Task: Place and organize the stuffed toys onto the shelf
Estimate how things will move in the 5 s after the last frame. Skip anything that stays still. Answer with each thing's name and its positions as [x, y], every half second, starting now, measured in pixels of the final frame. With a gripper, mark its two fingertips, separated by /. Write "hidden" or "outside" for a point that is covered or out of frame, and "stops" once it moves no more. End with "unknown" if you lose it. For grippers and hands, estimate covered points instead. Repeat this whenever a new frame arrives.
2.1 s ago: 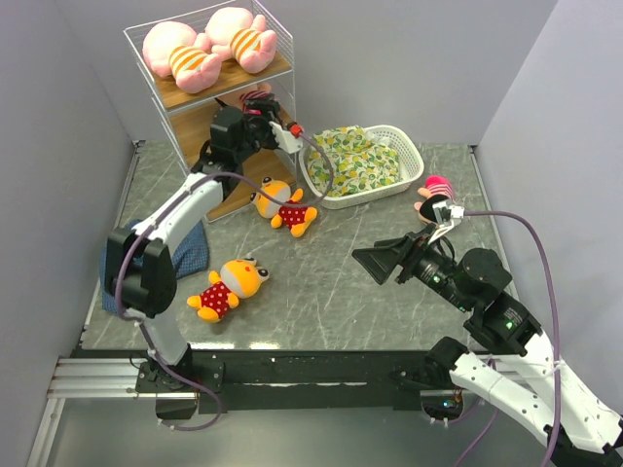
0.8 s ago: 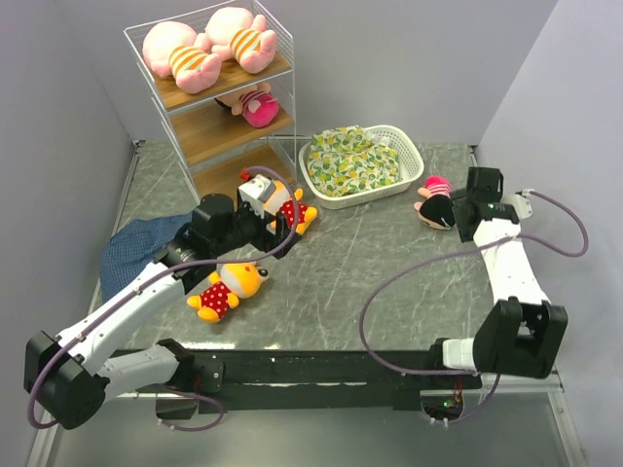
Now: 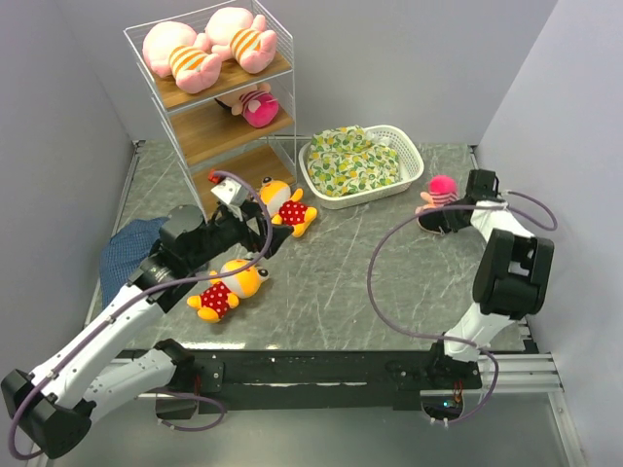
pink striped doll with black hair: [437, 205] [387, 227] [338, 242] [340, 244] [342, 242] [344, 238] [328, 222] [289, 196] [251, 180] [229, 153] [213, 131]
robot's left gripper: [267, 207]/[293, 227] [276, 208]/[298, 221] [303, 222]/[311, 225] [315, 232]/[321, 234] [316, 234]/[325, 235] [316, 235]/[325, 236] [328, 237]/[329, 237] [296, 200]/[296, 200] [252, 197]/[252, 197] [225, 170]/[225, 170] [219, 156]/[219, 157]
robot's right gripper: [443, 219]/[443, 219] [408, 233]/[408, 233] [357, 248]/[357, 248] [357, 250]/[357, 250] [359, 248]/[359, 248] [361, 246]/[361, 246] [360, 249]/[360, 248] [358, 251]/[374, 243] [359, 253]/[376, 247] [359, 251]/[377, 244] [361, 247]/[379, 240]

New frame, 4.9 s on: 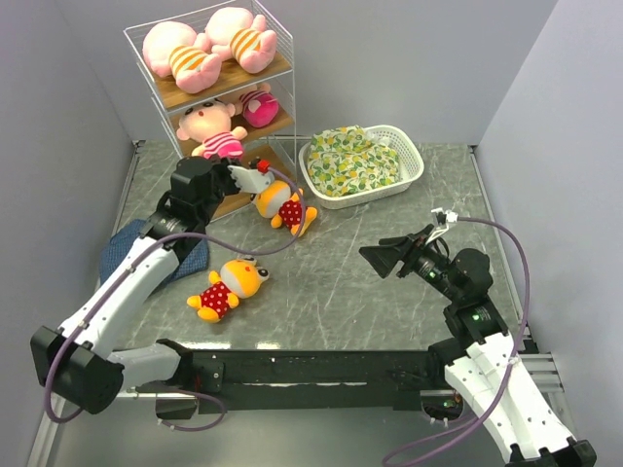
pink striped doll with black hair: [213, 131] [212, 128] [211, 119] [210, 114] [210, 114] [211, 118] stops
orange plush in red dotted dress: [284, 206] [284, 206] [284, 206] [284, 206] [284, 206] [284, 206] [284, 206] [284, 206] [283, 205] [278, 201] [262, 177]
robot's left gripper: [217, 157]/[218, 157] [214, 151]/[215, 154] [209, 138]/[213, 145] [202, 132]/[209, 145] [203, 125]/[217, 147] [232, 150]/[261, 178] [285, 183]/[307, 201] [300, 210]/[312, 222] [305, 213]/[307, 215] [299, 205]/[299, 205] [282, 183]/[282, 183]
robot's right gripper: [361, 247]/[378, 240] [362, 245]/[380, 237] [362, 245]/[380, 237] [362, 246]/[380, 237] [364, 247]/[382, 237] [363, 242]/[382, 246] [364, 249]/[384, 254] stops

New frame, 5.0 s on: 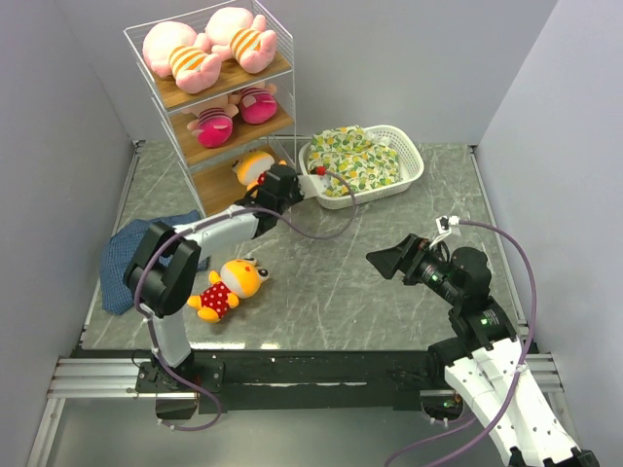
orange plush in red dotted dress: [229, 289] [229, 289] [229, 289] [229, 289] [229, 289] [229, 289] [229, 289] [228, 289] [237, 282] [268, 273] [283, 273]
robot's left gripper: [283, 185]/[283, 185] [279, 186]/[279, 186] [274, 170]/[276, 176] [278, 169]/[283, 184] [280, 159]/[297, 182] [243, 187]/[275, 205] [211, 230]/[246, 242] [206, 229]/[242, 240] [205, 229]/[241, 240] [230, 236]/[259, 256] [264, 263]/[271, 293]
robot's right gripper: [368, 254]/[388, 258] [366, 254]/[386, 258] [364, 253]/[385, 258] [365, 253]/[385, 257] [369, 257]/[388, 259] [356, 263]/[371, 270] [302, 275]/[318, 286] [242, 275]/[258, 286] [245, 286]/[247, 287] [299, 263]/[299, 263] [298, 262]/[305, 260]

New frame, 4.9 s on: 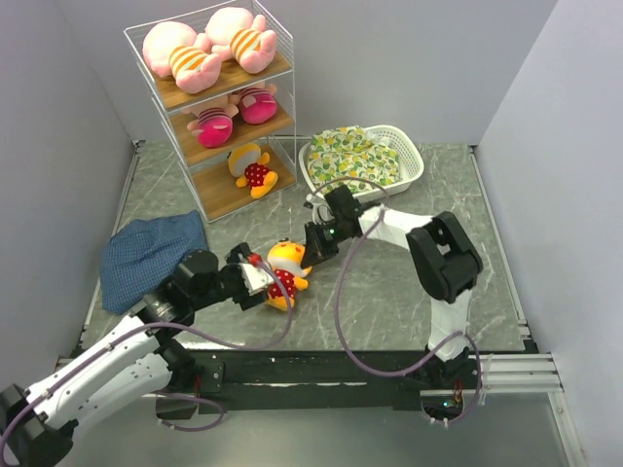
orange plush in red dotted dress: [284, 273] [280, 271] [280, 270] [281, 270] [274, 251] [247, 225] [231, 210] [226, 195] [220, 184] stops
robot's left gripper: [259, 257]/[271, 286] [273, 269]/[275, 298] [282, 284]/[281, 311] [283, 292]/[282, 311] [279, 275]/[279, 275] [253, 229]/[253, 229] [242, 217]/[242, 217] [243, 201]/[243, 201] [239, 188]/[239, 188] [235, 179]/[248, 204] [273, 172]/[296, 199]
robot's right gripper: [302, 267]/[303, 267] [305, 248]/[322, 245] [332, 242]/[351, 244] [339, 238]/[356, 239] [343, 237]/[360, 238] [346, 242]/[368, 242] [348, 241]/[370, 242] [349, 243]/[371, 243] [349, 241]/[371, 241] [348, 240]/[369, 241] [354, 237]/[376, 236]

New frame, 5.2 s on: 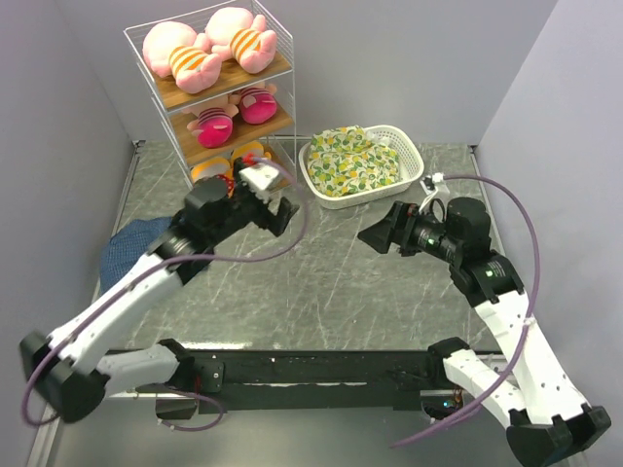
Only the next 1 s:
robot's left gripper: [271, 180]/[298, 206] [269, 235]/[288, 250] [256, 240]/[273, 255]
robot's right gripper: [360, 234]/[384, 234] [374, 236]/[398, 235] [375, 238]/[399, 237]

